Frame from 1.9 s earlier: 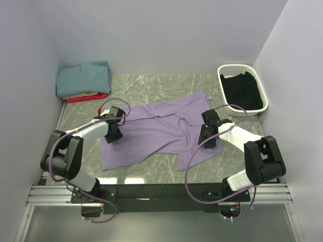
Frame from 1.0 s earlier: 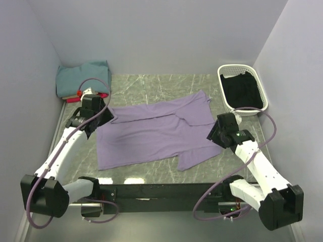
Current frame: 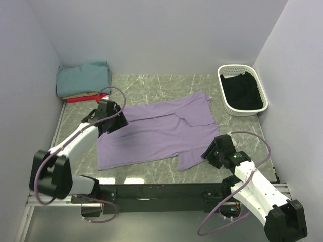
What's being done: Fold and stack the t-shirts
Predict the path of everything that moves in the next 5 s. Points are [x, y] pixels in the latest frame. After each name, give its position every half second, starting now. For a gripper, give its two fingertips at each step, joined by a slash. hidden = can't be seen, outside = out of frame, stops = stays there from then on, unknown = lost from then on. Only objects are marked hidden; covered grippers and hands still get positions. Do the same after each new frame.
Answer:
purple t-shirt: [158, 133] [158, 133] [158, 133] [158, 133] [159, 133] [161, 133] [163, 133] [166, 133] stops
robot's left gripper: [117, 128]/[128, 123] [117, 111]/[128, 105] [93, 117]/[102, 109] [100, 116]/[108, 109] [107, 112]/[107, 112] [117, 112]/[117, 112] [125, 122]/[125, 122] [128, 142]/[132, 141] [112, 136]/[129, 130] [106, 134]/[122, 126] [101, 130]/[116, 121]
robot's right gripper: [202, 156]/[209, 162] [190, 135]/[197, 138] [156, 115]/[161, 116] [141, 118]/[146, 118] [140, 123]/[146, 123] [145, 129]/[150, 129] [155, 128]/[161, 128] [156, 126]/[162, 126] [153, 126]/[159, 126] [141, 139]/[145, 140] [133, 142]/[138, 142]

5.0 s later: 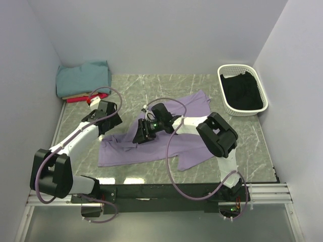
robot's left gripper: [101, 130]/[116, 121] [103, 128]/[118, 120] [105, 128]/[120, 119] [114, 133]/[125, 127] [124, 139]/[134, 135] [123, 137]/[133, 135] [120, 136]/[128, 135] [125, 138]/[126, 138] [127, 140]/[127, 140] [112, 135]/[112, 135] [120, 132]/[120, 132]
robot's right gripper: [133, 142]/[138, 143] [133, 137]/[139, 137] [138, 127]/[144, 128] [137, 124]/[141, 125] [134, 117]/[134, 117] [133, 116]/[133, 116] [133, 116]/[133, 116] [135, 116]/[135, 116] [134, 110]/[134, 110] [137, 111]/[137, 111] [141, 118]/[145, 119]

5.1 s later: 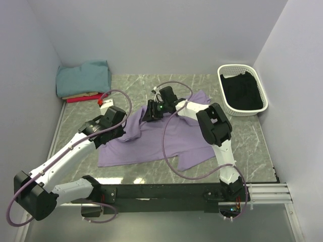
purple t-shirt: [165, 134] [165, 134] [164, 134] [163, 133] [162, 133] [162, 133] [162, 133] [161, 133] [160, 133] stops
robot's left gripper: [119, 131]/[120, 131] [120, 131]/[120, 131] [119, 131]/[119, 130] [115, 130]/[116, 130] [110, 126]/[111, 126] [116, 131]/[128, 128] [113, 118]/[127, 116] [116, 122]/[121, 121] [111, 119]/[111, 119] [104, 108]/[104, 108] [81, 111]/[89, 105]
robot's right gripper: [143, 120]/[147, 121] [140, 128]/[144, 129] [135, 134]/[138, 134] [128, 133]/[128, 133] [116, 110]/[118, 111] [144, 108]/[147, 108] [148, 112]/[151, 111] [150, 110]/[153, 110] [150, 117]/[153, 117] [152, 122]/[155, 122] [152, 121]/[155, 122]

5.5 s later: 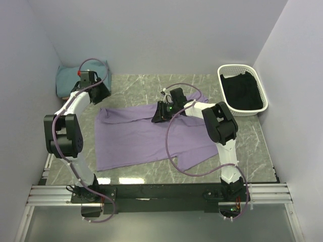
robot's left gripper: [102, 100]/[110, 95] [103, 109]/[112, 105] [98, 109]/[108, 106] [99, 113]/[107, 111] [101, 112]/[102, 112] [98, 113]/[103, 112] [98, 114]/[107, 112] [102, 114]/[102, 114] [87, 113]/[91, 111] [98, 115]/[107, 110] [101, 119]/[109, 115]

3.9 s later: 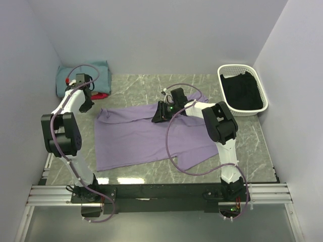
robot's left gripper: [85, 112]/[86, 111] [96, 115]/[105, 111] [101, 119]/[109, 115] [103, 117]/[103, 117] [97, 117]/[97, 116] [83, 119]/[96, 112] [92, 104]/[106, 95] [108, 110]/[122, 102] stops
robot's right gripper: [152, 121]/[155, 122] [152, 121]/[155, 122] [152, 121]/[155, 122] [152, 122]/[155, 122] [152, 122]/[154, 122] [152, 121]/[155, 122] [162, 104]/[166, 104] [178, 103]/[182, 104] [189, 97]/[193, 100] [192, 93]/[198, 98] [200, 92]/[206, 97]

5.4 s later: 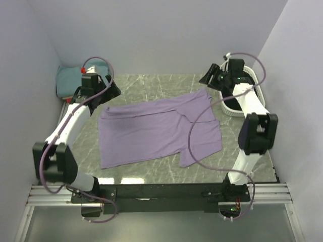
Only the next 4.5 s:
purple t-shirt: [159, 130] [159, 130] [159, 130] [159, 129] [158, 129] [156, 128] [153, 127] stops
robot's left gripper: [106, 99]/[120, 92] [110, 132]/[124, 123] [112, 149]/[125, 139] [114, 156]/[128, 146] [114, 157]/[129, 147] [114, 153]/[130, 144] [120, 146]/[135, 139] [122, 143]/[137, 137] [122, 141]/[138, 135] [122, 140]/[138, 135]
robot's right gripper: [200, 82]/[208, 86] [199, 114]/[208, 119] [203, 141]/[212, 148] [200, 153]/[208, 160] [202, 153]/[202, 153] [200, 137]/[200, 137] [188, 117]/[188, 117] [185, 107]/[192, 110] [190, 128]/[197, 131] [186, 128]/[192, 132]

